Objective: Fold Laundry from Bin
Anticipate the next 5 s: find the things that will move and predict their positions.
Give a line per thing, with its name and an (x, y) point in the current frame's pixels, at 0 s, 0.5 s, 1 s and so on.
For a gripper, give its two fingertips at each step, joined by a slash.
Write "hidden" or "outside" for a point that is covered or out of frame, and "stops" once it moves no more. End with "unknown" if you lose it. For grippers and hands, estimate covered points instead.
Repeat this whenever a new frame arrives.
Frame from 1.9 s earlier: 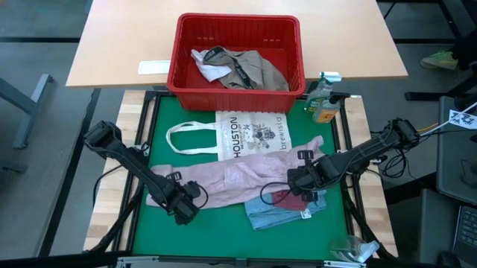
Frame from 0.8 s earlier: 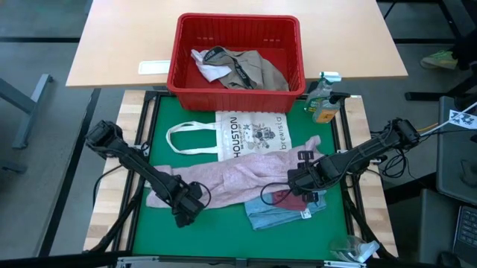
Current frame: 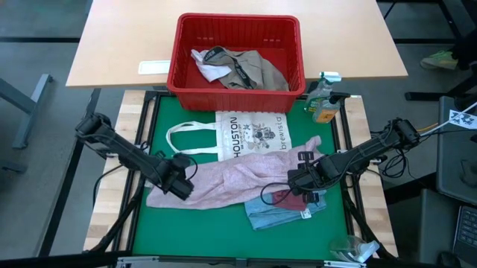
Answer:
robot's left gripper: (175, 170)/(179, 174) (163, 170)/(168, 174) (166, 170)/(171, 173) (170, 170)/(175, 173) (167, 171)/(172, 173) (168, 173)/(169, 173) (159, 190)/(159, 190) (149, 205)/(151, 205) (146, 209)/(151, 211) (153, 208)/(158, 211) (158, 189)/(163, 191)

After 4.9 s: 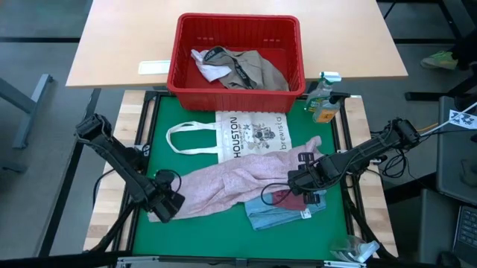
robot's left gripper: (163, 192)/(168, 195) (156, 187)/(161, 189) (149, 190)/(154, 192) (140, 198)/(140, 198) (140, 198)/(140, 198) (142, 198)/(142, 199) (142, 199)/(142, 199) (145, 198)/(145, 198) (146, 197)/(146, 197) (147, 193)/(151, 195) (156, 188)/(160, 191)
robot's right gripper: (300, 184)/(300, 176) (300, 184)/(299, 176) (300, 184)/(299, 176) (301, 184)/(300, 176) (308, 181)/(308, 173) (312, 182)/(312, 175) (326, 178)/(326, 170) (317, 158)/(317, 151) (305, 159)/(303, 152) (305, 162)/(302, 155) (305, 163)/(302, 158)

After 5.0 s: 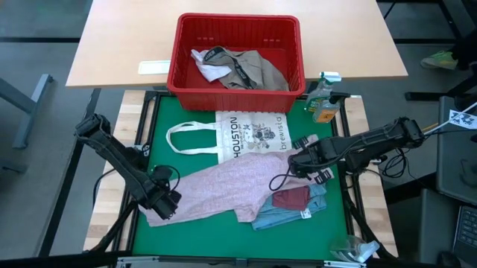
robot's left gripper: (156, 188)/(160, 191) (186, 178)/(191, 180) (218, 177)/(221, 181) (206, 195)/(208, 198) (205, 196)/(208, 198) (205, 195)/(208, 198) (217, 198)/(219, 202) (237, 210)/(237, 216) (245, 222)/(244, 227) (244, 216)/(243, 222) (245, 213)/(245, 219)
robot's right gripper: (305, 163)/(302, 158) (305, 165)/(304, 164) (311, 173)/(311, 173) (313, 175)/(312, 172) (324, 171)/(323, 164) (309, 151)/(311, 145) (322, 162)/(322, 156) stops

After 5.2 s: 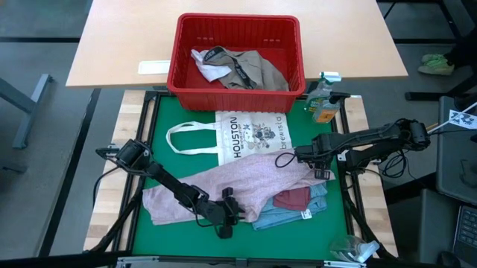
robot's left gripper: (245, 213)/(245, 218) (246, 212)/(246, 218) (248, 212)/(248, 217) (247, 212)/(248, 217) (247, 210)/(248, 217) (245, 211)/(245, 220) (244, 213)/(244, 217) (253, 228)/(253, 228) (265, 223)/(265, 224) (269, 210)/(269, 210) (271, 203)/(271, 204)
robot's right gripper: (321, 163)/(322, 156) (321, 163)/(322, 156) (321, 163)/(322, 156) (321, 163)/(322, 156) (321, 163)/(322, 156) (321, 163)/(322, 156) (320, 163)/(321, 156) (310, 160)/(311, 154) (309, 159)/(310, 152) (306, 159)/(307, 152) (292, 190)/(292, 182)

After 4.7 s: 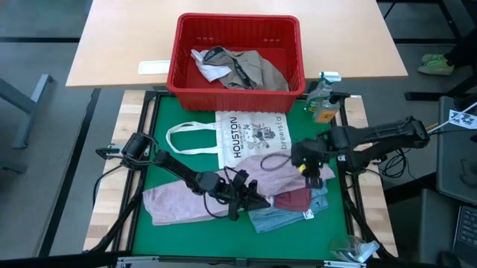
robot's left gripper: (270, 206)/(270, 206) (271, 203)/(271, 203) (272, 200)/(272, 200) (272, 200)/(272, 201) (271, 202)/(271, 203) (272, 201)/(271, 201) (272, 201)/(272, 201) (272, 201)/(272, 201) (270, 205)/(270, 206) (266, 219)/(266, 220) (266, 215)/(266, 215)
robot's right gripper: (302, 174)/(301, 167) (291, 200)/(290, 192) (291, 209)/(289, 201) (282, 211)/(281, 203) (270, 209)/(271, 201) (268, 211)/(270, 204) (265, 214)/(267, 207) (260, 205)/(263, 198) (263, 211)/(264, 210) (289, 222)/(289, 221) (295, 195)/(295, 194)

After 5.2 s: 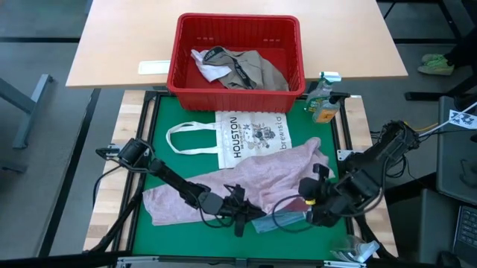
robot's left gripper: (266, 215)/(266, 215) (267, 213)/(267, 213) (266, 216)/(266, 217) (264, 213)/(264, 214) (264, 202)/(264, 202) (261, 195)/(262, 196) (259, 190)/(262, 195) (256, 181)/(260, 186) (256, 188)/(259, 194) (252, 201)/(255, 207) (249, 201)/(252, 208)
robot's right gripper: (299, 195)/(299, 195) (308, 187)/(308, 187) (312, 197)/(312, 197) (309, 195)/(309, 194) (298, 167)/(298, 166) (295, 164)/(295, 163) (295, 164)/(295, 162) (292, 158)/(295, 149) (295, 175)/(297, 165) (301, 184)/(302, 176) (305, 184)/(306, 175)

